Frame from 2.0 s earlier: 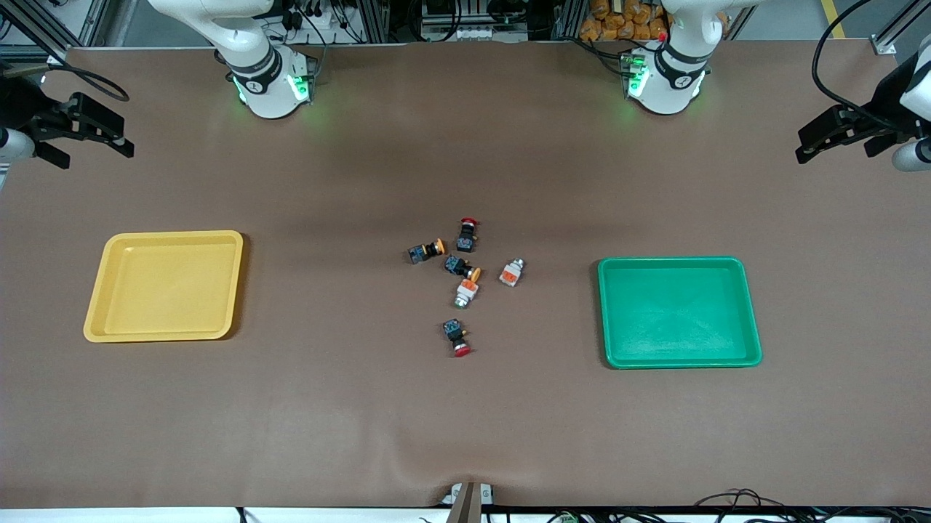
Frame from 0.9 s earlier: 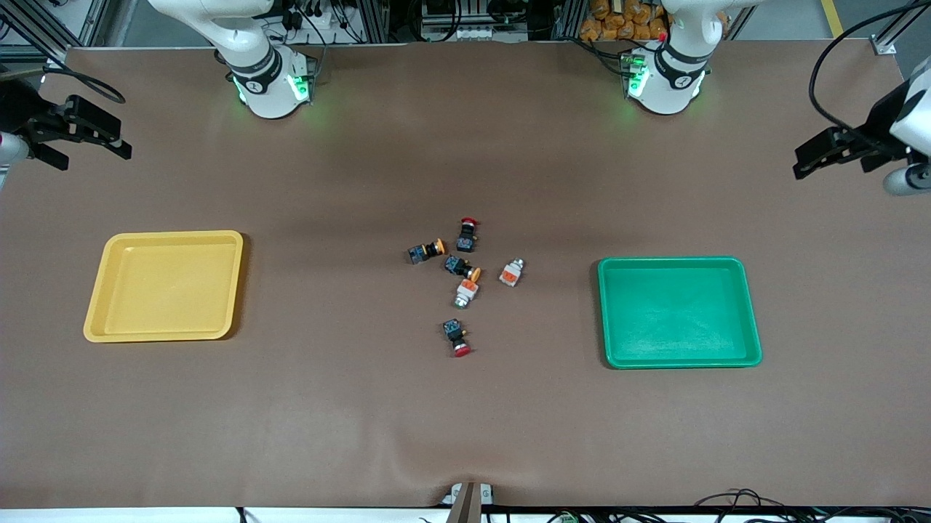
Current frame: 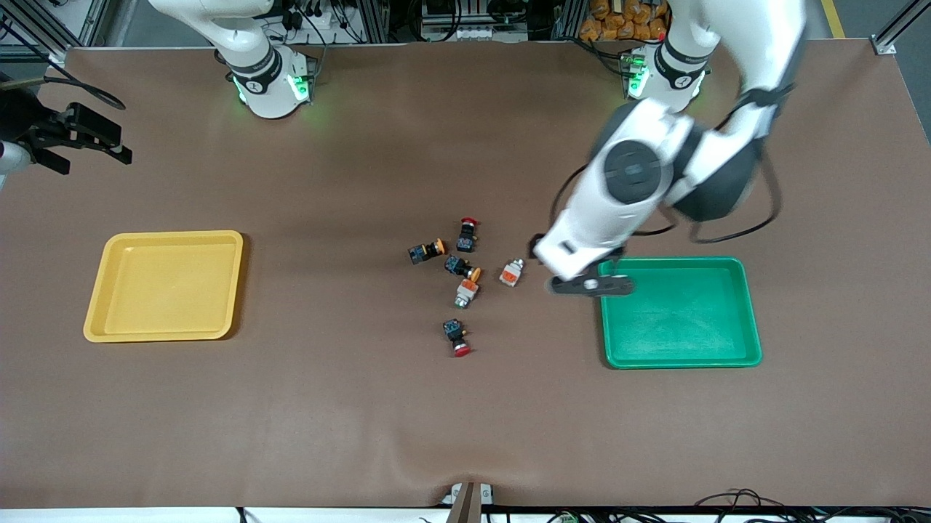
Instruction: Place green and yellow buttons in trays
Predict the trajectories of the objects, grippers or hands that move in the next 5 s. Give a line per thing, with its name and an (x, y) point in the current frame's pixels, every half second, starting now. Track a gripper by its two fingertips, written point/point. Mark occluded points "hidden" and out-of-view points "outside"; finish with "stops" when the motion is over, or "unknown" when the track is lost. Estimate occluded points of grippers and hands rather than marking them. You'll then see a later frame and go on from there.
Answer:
robot's left gripper: (543, 261)/(591, 262) (490, 292)/(533, 294) (461, 294)/(501, 298) (447, 284)/(485, 288) (447, 286)/(483, 289) (456, 288)/(472, 290) (510, 306)/(529, 304) (625, 308)/(645, 303) (696, 307)/(714, 302) (691, 310)/(710, 304) (668, 315)/(707, 302)
robot's right gripper: (72, 169)/(129, 159) (67, 169)/(124, 159) (68, 168)/(125, 158) (69, 166)/(126, 157) (71, 135)/(129, 124) (63, 165)/(121, 156) (61, 192)/(117, 185) (88, 230)/(137, 227) (138, 244)/(178, 255) (257, 250)/(291, 276) (338, 239)/(361, 272)

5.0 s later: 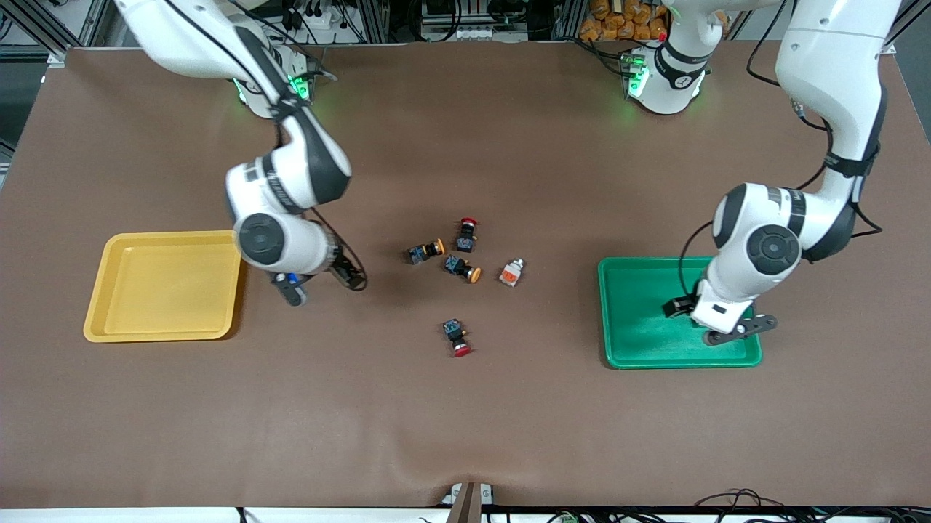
black button with yellow cap: (426, 251) (426, 251) (426, 251) (422, 248) (362, 243) (281, 251) (206, 259) (184, 261) (173, 262) (185, 259) (191, 257)
robot's left gripper: (674, 315)/(712, 303) (601, 308)/(635, 288) (522, 292)/(546, 264) (501, 291)/(520, 261) (500, 286)/(519, 256) (501, 283)/(520, 253) (502, 282)/(520, 255) (504, 287)/(517, 266) (535, 302)/(550, 279) (592, 318)/(606, 294) (635, 325)/(649, 301)
robot's right gripper: (332, 240)/(356, 272) (390, 237)/(407, 271) (413, 237)/(426, 265) (414, 245)/(420, 257) (354, 245)/(365, 254) (281, 255)/(293, 262) (203, 260)/(216, 262) (175, 263)/(185, 259) (160, 272)/(170, 264) (172, 265)/(196, 253) (234, 246)/(266, 253)

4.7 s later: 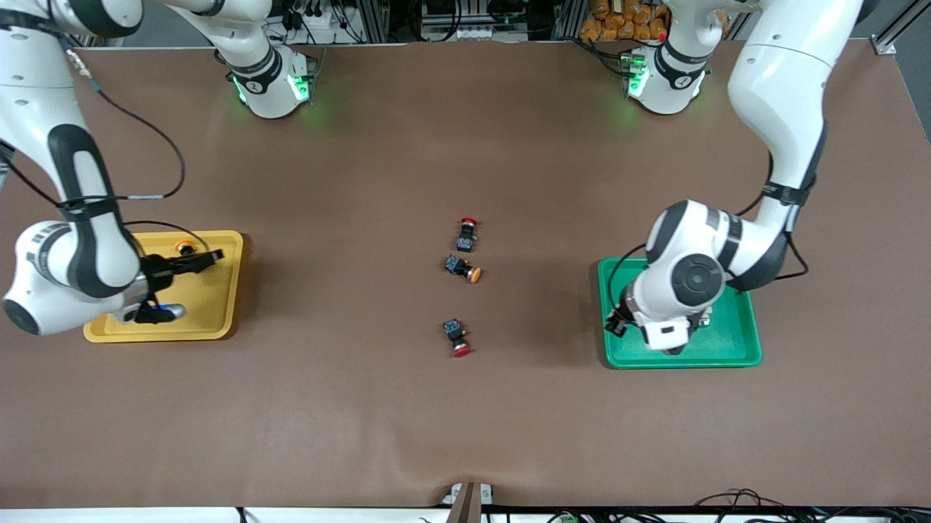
black button with yellow cap: (463, 269) (463, 269) (463, 269) (463, 269) (463, 269) (463, 269) (463, 269) (463, 269) (465, 273) (451, 276) (372, 265)
robot's left gripper: (613, 321)/(627, 298) (648, 325)/(662, 302) (664, 333)/(690, 302) (709, 341)/(743, 314) (740, 313)/(784, 289) (765, 272)/(820, 253) (783, 241)/(843, 231) (791, 209)/(853, 204) (807, 201)/(870, 194) (806, 201)/(869, 194) (803, 202)/(862, 191)
robot's right gripper: (195, 255)/(222, 252) (270, 239)/(304, 252) (351, 235)/(376, 265) (405, 238)/(417, 276) (434, 243)/(441, 279) (433, 248)/(439, 282) (440, 250)/(446, 285) (452, 252)/(457, 284) (457, 261)/(460, 279) (444, 263)/(447, 281) (360, 254)/(372, 272)

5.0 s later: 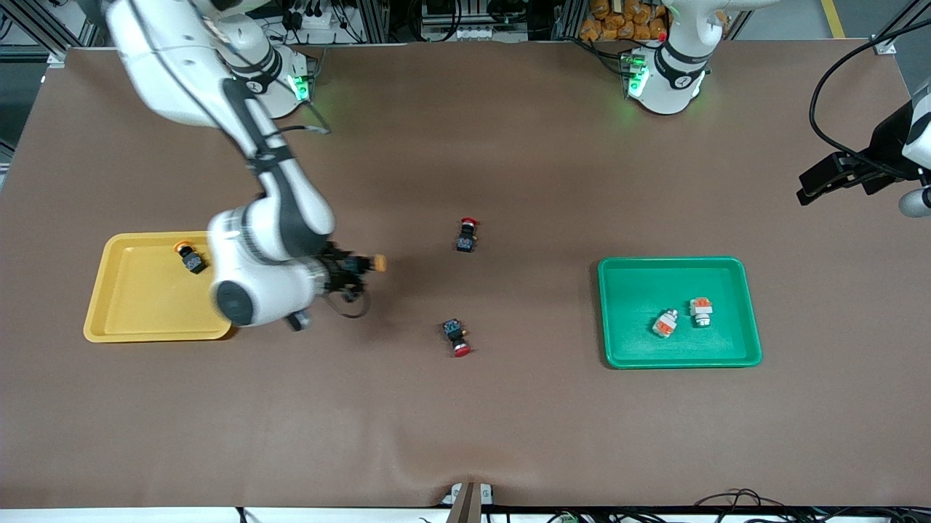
black button with yellow cap: (367, 264) (264, 273) (199, 286) (205, 295) stops
robot's right gripper: (351, 254)/(364, 271) (235, 262)/(254, 268) (183, 295)/(202, 292) (197, 306)/(214, 299) (191, 304)/(219, 291) (169, 311)/(202, 293) (153, 331)/(192, 309) (132, 252)/(179, 245) (114, 182)/(170, 188) (126, 169)/(180, 173) (118, 171)/(176, 172)

